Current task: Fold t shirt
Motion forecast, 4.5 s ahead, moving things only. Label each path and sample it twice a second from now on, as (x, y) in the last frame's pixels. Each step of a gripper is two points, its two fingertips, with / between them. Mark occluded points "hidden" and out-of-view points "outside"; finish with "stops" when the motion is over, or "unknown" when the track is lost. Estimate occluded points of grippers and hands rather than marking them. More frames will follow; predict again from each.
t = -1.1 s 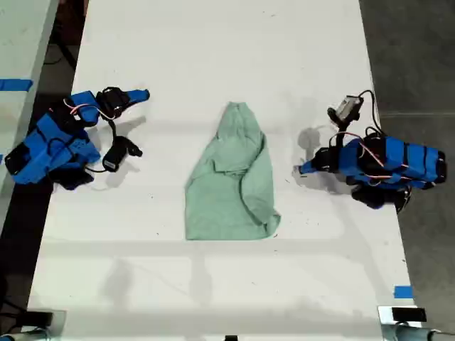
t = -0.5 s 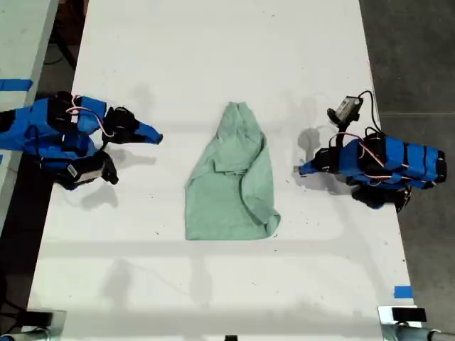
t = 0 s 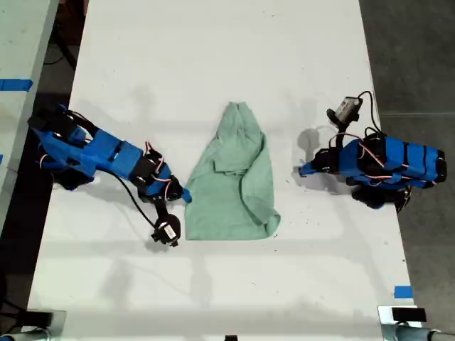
green t-shirt: (232, 182) (234, 182) (234, 181) (235, 178) (236, 175) stops
robot's left gripper: (172, 207)/(188, 204) (185, 216)/(198, 212) (185, 209)/(186, 209) (214, 188)/(214, 188) (252, 176)/(263, 176) (230, 107)/(232, 106) (180, 102)/(180, 102) (145, 92)/(145, 92) stops

